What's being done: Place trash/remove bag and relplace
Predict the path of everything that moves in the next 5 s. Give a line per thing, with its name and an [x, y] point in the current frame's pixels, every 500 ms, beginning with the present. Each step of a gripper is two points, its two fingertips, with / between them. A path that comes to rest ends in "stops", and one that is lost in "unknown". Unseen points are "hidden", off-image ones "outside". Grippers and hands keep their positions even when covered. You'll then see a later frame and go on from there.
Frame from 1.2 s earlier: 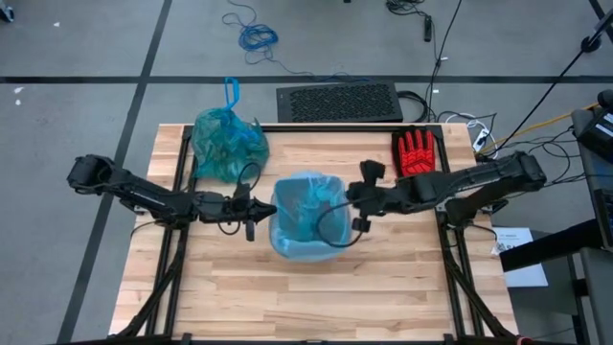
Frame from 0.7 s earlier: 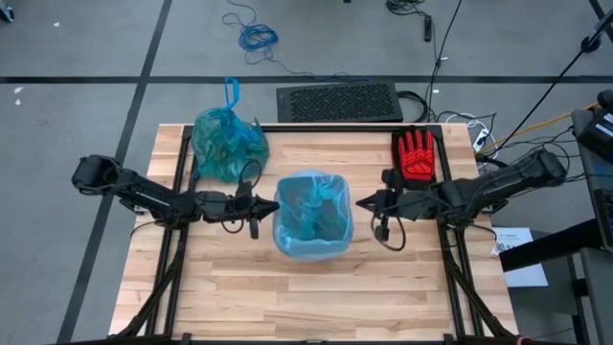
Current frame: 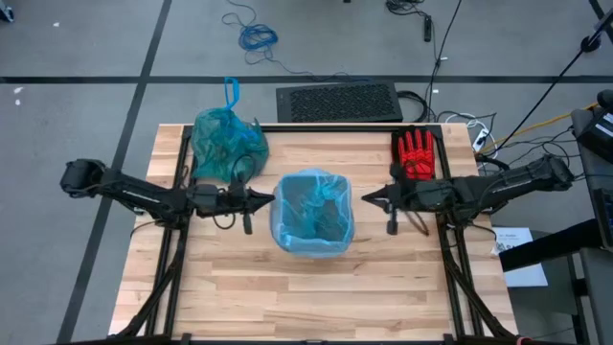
robot's left gripper: [277, 198]/[277, 198] [256, 179]/[256, 179] [253, 170]/[253, 170] [249, 182]/[249, 182] [241, 178]/[241, 178] [239, 171]/[239, 171] stops
robot's right gripper: [360, 199]/[360, 199] [386, 185]/[386, 185] [385, 170]/[385, 170] [392, 171]/[392, 171] [385, 179]/[385, 179] [391, 168]/[391, 168] stops

